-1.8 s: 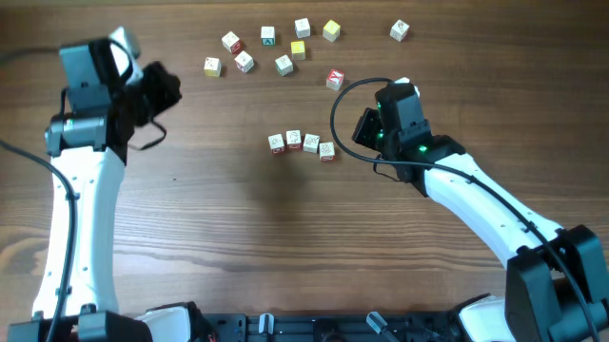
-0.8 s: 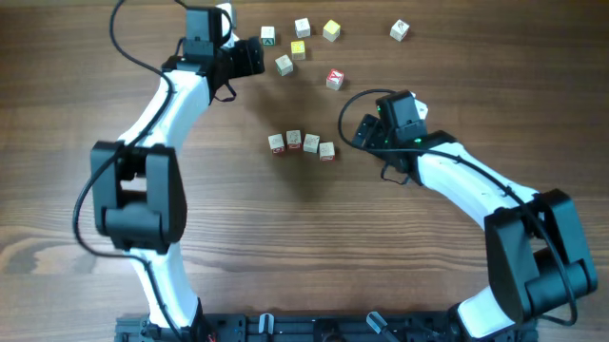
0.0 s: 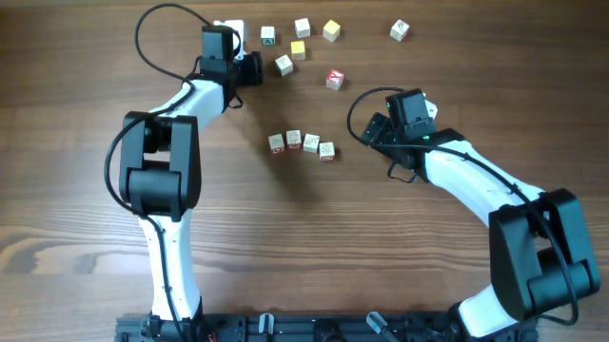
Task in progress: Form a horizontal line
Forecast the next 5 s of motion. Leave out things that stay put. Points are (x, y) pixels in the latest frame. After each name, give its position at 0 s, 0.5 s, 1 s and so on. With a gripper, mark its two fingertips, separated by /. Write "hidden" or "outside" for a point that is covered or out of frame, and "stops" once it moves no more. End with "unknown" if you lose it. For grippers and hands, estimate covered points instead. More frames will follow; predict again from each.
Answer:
robot's left gripper: (238, 60)/(260, 60) (241, 61)/(251, 61) (236, 61)/(246, 61) (222, 82)/(234, 82) (235, 137)/(246, 139) (229, 137)/(265, 148) (225, 141)/(258, 147) (210, 156)/(210, 156) (208, 169)/(208, 169) (216, 162)/(217, 162) (233, 142)/(234, 142)
robot's right gripper: (371, 131)/(408, 150) (369, 132)/(406, 151) (367, 132)/(404, 151) (366, 139)/(403, 158) (365, 141)/(403, 157) (364, 140)/(403, 154) (370, 144)/(398, 154) (377, 151)/(378, 151) (365, 168)/(365, 168) (363, 173)/(363, 173) (365, 163)/(366, 163)

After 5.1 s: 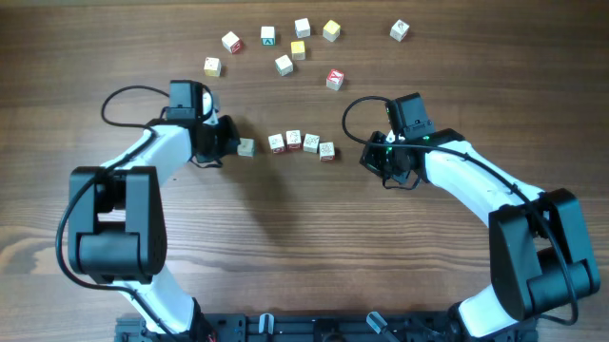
white letter block with green side: (246, 147) (266, 151) (267, 152) (267, 152) (271, 154) stops
robot's left gripper: (239, 143)/(240, 143) (259, 147)/(261, 147) (259, 147)/(261, 146) (259, 147)/(261, 146) (265, 147)/(266, 146) (261, 145)/(261, 145) (212, 133)/(212, 133) (193, 88)/(193, 88) (185, 97)/(185, 97) (180, 99)/(180, 99) (180, 100)/(180, 100)
robot's right gripper: (365, 162)/(367, 163) (364, 161)/(368, 163) (364, 160)/(369, 163) (365, 158)/(370, 162) (366, 157)/(371, 160) (364, 150)/(364, 150) (348, 116)/(348, 116) (314, 93)/(315, 93) (286, 121)/(286, 121) (286, 129)/(286, 129) (286, 136)/(287, 136)

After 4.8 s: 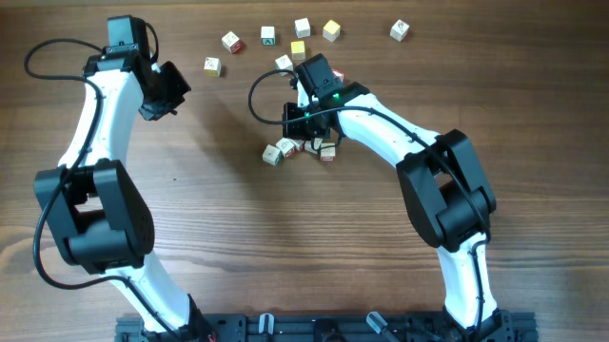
robot's left gripper: (180, 100)/(180, 99) (181, 104)/(181, 104) (204, 143)/(204, 143) (249, 174)/(249, 174) (256, 171)/(256, 171) (261, 161)/(261, 161) (265, 156)/(265, 156) (266, 149)/(266, 149) (267, 146)/(267, 146) (250, 145)/(250, 145) (245, 145)/(245, 145)
robot's right gripper: (285, 133)/(285, 133) (284, 132)/(284, 132) (287, 128)/(287, 128) (315, 115)/(315, 115) (333, 120)/(333, 120) (333, 121)/(333, 121) (333, 121)/(333, 121) (333, 121)/(333, 121) (330, 114)/(330, 114) (314, 107)/(314, 107) (309, 116)/(309, 116)

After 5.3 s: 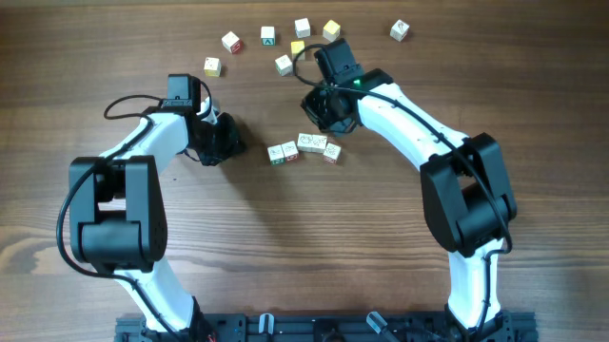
robot's right gripper: (311, 118)/(311, 118) (305, 129)/(305, 129) (307, 134)/(307, 134) (304, 130)/(304, 130) (303, 133)/(303, 134) (302, 135)/(302, 135) (314, 122)/(314, 122) (327, 124)/(327, 124) (322, 129)/(322, 129) (353, 132)/(353, 132) (364, 178)/(364, 178)

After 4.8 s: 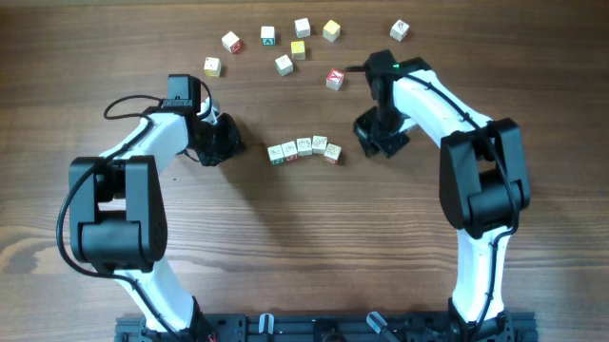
robot's left gripper: (244, 147)/(244, 147) (244, 147)/(244, 147) (244, 147)/(244, 147) (244, 147)/(244, 147) (244, 147)/(244, 147) (244, 147)/(244, 147) (241, 153)/(241, 153) (251, 168)/(251, 168) (264, 162)/(265, 161) (265, 155)/(266, 154) (265, 150)/(266, 150)
robot's right gripper: (369, 156)/(369, 157) (344, 193)/(344, 193) (327, 186)/(328, 186) (328, 175)/(328, 175) (331, 169)/(331, 169) (337, 177)/(337, 177) (356, 165)/(356, 165) (352, 154)/(352, 154) (344, 149)/(344, 149) stops

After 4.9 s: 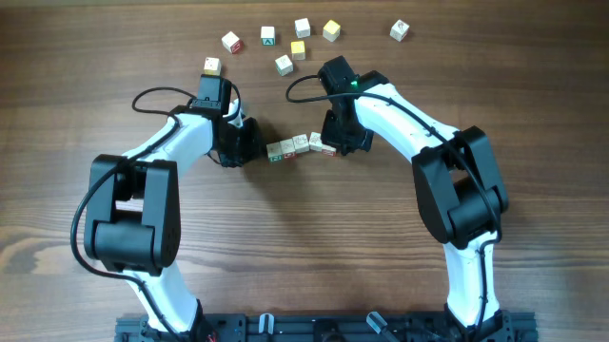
robot's left gripper: (265, 152)/(266, 151) (264, 143)/(266, 142) (256, 142)/(259, 141) (255, 136)/(257, 135) (255, 136)/(257, 135) (227, 133)/(227, 133) (211, 134)/(211, 134) stops
robot's right gripper: (341, 146)/(341, 146) (339, 144)/(340, 144) (336, 133)/(336, 133) (335, 130)/(335, 130) (339, 128)/(339, 128) (326, 96)/(326, 96) (302, 105)/(302, 105) (302, 116)/(302, 116) (304, 121)/(304, 121) (303, 123)/(303, 123) (295, 113)/(295, 113)

